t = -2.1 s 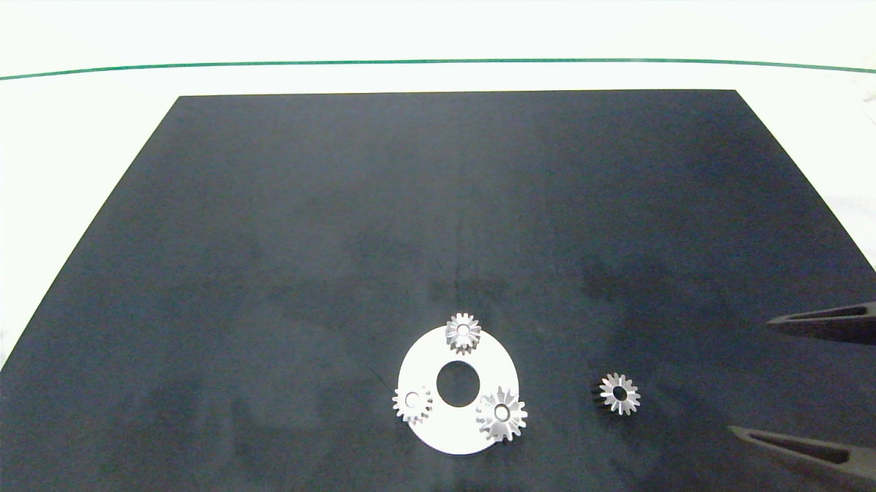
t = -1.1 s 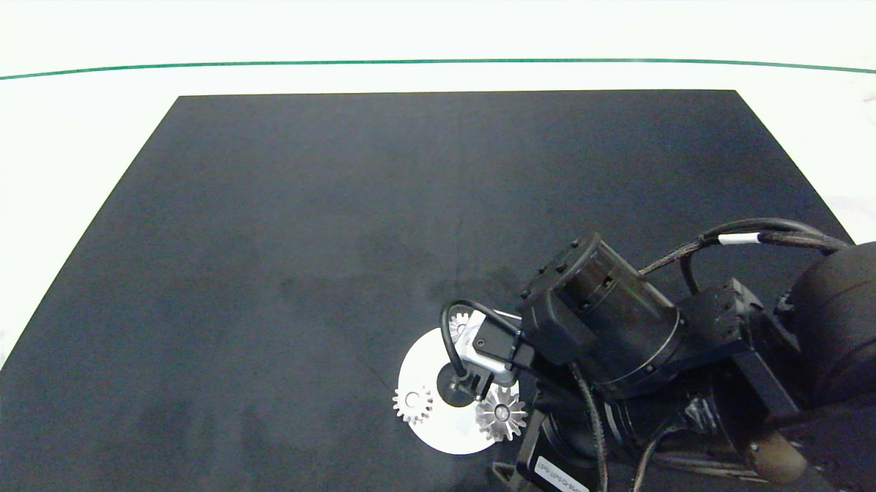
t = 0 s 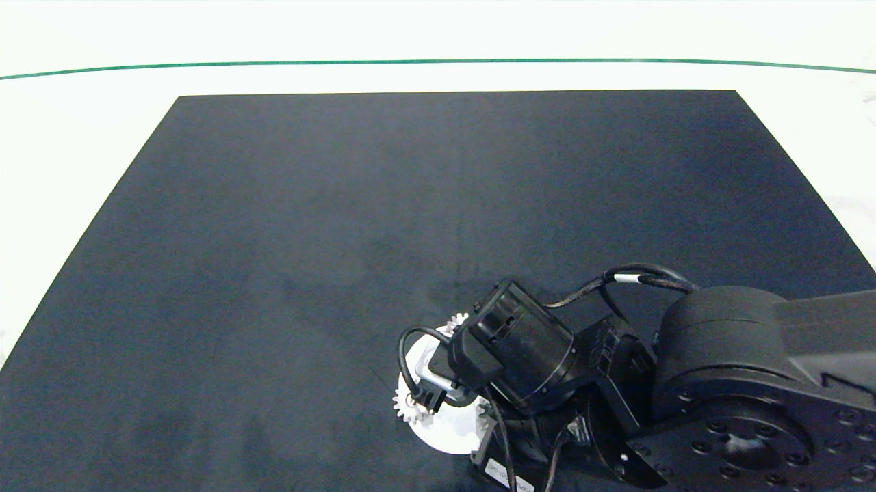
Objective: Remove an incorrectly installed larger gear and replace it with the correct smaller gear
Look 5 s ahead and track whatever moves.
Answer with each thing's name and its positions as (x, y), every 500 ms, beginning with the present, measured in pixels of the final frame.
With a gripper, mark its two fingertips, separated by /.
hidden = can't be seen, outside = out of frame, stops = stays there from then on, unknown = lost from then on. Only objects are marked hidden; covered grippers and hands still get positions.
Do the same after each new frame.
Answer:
larger silver gear: (501, 414) (501, 414) (501, 414) hidden hidden hidden hidden (578, 482) stops
robot's right gripper: (474, 445)/(502, 381) (478, 436)/(500, 385) (483, 428)/(499, 392) (486, 423)/(499, 393) (499, 414)/(514, 382) (562, 462)/(573, 424) (559, 488)/(570, 452) outside/(581, 427) (581, 469)/(626, 382) (592, 416)/(647, 351) (584, 414)/(628, 361)

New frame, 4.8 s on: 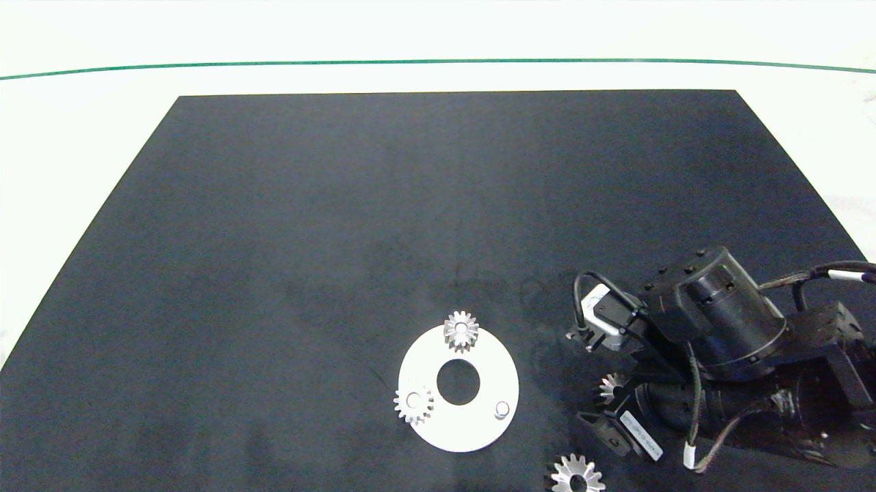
smaller silver gear: (619, 395) (619, 395) (619, 395) (619, 393) (620, 392) (598, 389) (538, 376) (500, 400) (498, 410) (505, 407) (505, 406)
robot's right gripper: (583, 408)/(632, 352) (589, 416)/(627, 368) (593, 408)/(623, 371) (601, 402)/(623, 375) (613, 400)/(627, 384) (597, 398)/(608, 382) (530, 378)/(542, 360) (490, 411)/(501, 391) (490, 418)/(500, 398) (499, 416)/(509, 397) (502, 412)/(512, 393)

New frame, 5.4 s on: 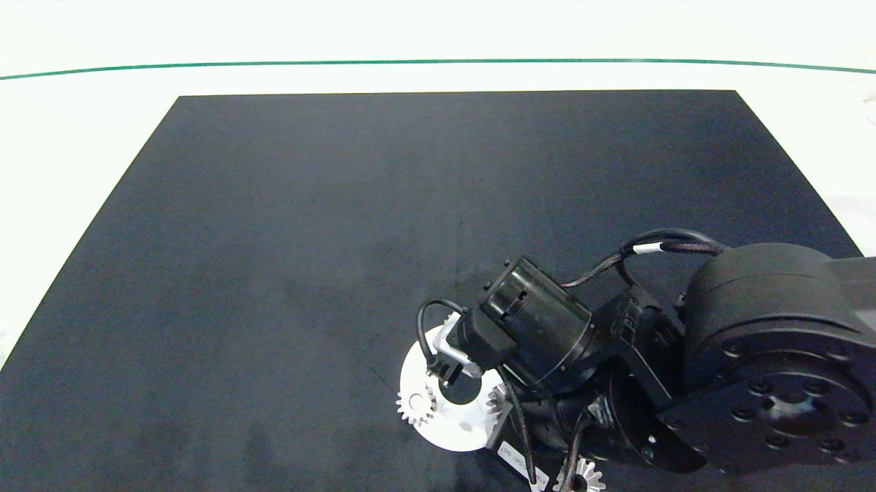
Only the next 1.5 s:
robot's right gripper: (502, 412)/(513, 393) (502, 412)/(512, 393) (481, 449)/(527, 366) (508, 394)/(574, 323)

